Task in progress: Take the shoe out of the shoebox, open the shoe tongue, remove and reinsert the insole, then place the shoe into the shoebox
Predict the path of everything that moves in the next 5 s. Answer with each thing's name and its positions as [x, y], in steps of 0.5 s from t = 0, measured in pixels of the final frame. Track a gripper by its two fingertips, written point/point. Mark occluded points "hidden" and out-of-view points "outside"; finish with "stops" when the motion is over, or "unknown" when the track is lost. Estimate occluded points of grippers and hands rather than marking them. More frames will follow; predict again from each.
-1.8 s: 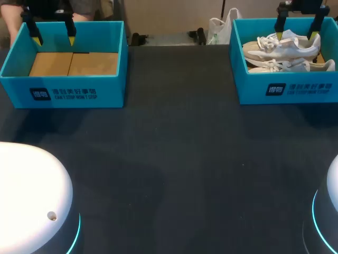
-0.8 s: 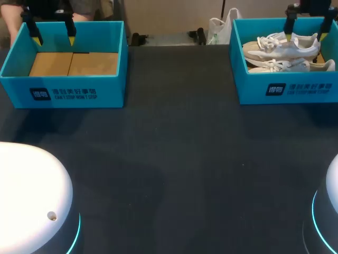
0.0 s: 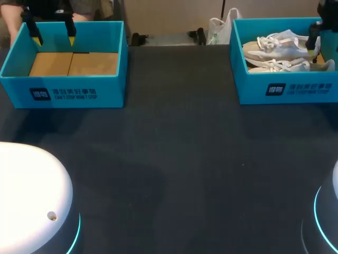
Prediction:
white sneaker: [288, 76] [288, 76] [288, 76] [288, 76] [288, 75] [288, 74] [288, 72] [290, 67] [294, 54] [297, 42] [299, 27]
robot's right gripper: [311, 56]/[337, 53] [315, 61]/[337, 59] [319, 66]/outside [322, 70]/outside [321, 76]/outside [320, 80]/[336, 79] [326, 81]/[331, 81] [328, 76]/[332, 76] [337, 61]/outside outside outside

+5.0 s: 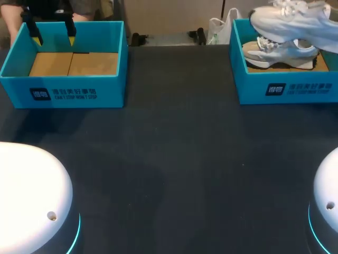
white sneaker: [299, 26] [280, 35] [260, 46] [229, 83] [213, 105] [200, 119] [183, 133] [177, 147] [174, 158] [171, 165] [170, 166]
robot's right gripper: outside [321, 42]/[327, 42] [317, 50]/[323, 50] [284, 89]/[290, 88] [276, 101]/[282, 101] [251, 123]/[257, 123] [239, 131]/[244, 131] [230, 154]/[235, 154] [225, 164]/[230, 164] [220, 169]/[225, 169] [213, 170]/[225, 169]

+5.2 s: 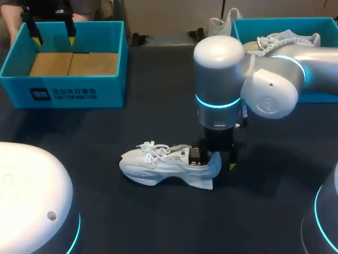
robot's right gripper: [209, 168]/[227, 168] [205, 150]/[235, 150] [230, 142]/[257, 138] [239, 137]/[264, 134] [253, 144]/[269, 139] [263, 148]/[270, 137] [266, 150]/[273, 136] [268, 160]/[275, 141] [265, 168]/[271, 145] [262, 172]/[267, 149] [263, 177]/[267, 154]

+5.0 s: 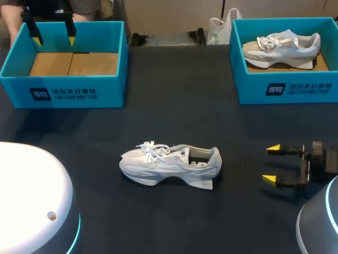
robot's right gripper: [263, 177]/[267, 154] [252, 184]/[257, 161] [245, 186]/[252, 163] [232, 186]/[239, 163] [221, 186]/[229, 163] [213, 183]/[221, 161] [207, 182]/[214, 159] [201, 181]/[206, 158] [197, 181]/[203, 159] [195, 179]/[200, 160] [198, 176]/[200, 156]

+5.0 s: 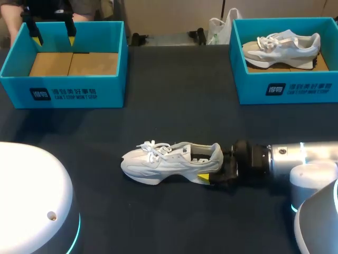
robot's left gripper: [44, 44]/[71, 44] [44, 44]/[71, 44] [44, 44]/[71, 44] [58, 47]/[85, 46] [78, 59]/[107, 59] [92, 72]/[121, 70] [122, 97]/[153, 95] [144, 115]/[175, 115] [153, 117]/[184, 117] [171, 132]/[201, 132] [174, 141]/[203, 143]

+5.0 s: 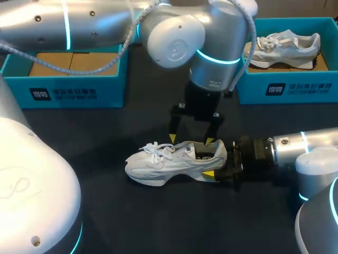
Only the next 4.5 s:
robot's left gripper: [174, 141]/[203, 143] [172, 146]/[200, 150] [173, 152]/[195, 157] [173, 151]/[185, 154] [172, 147]/[174, 147] [159, 143]/[160, 143] [141, 149]/[142, 149] [137, 158]/[145, 156] [128, 161]/[141, 159] [125, 143]/[139, 142]

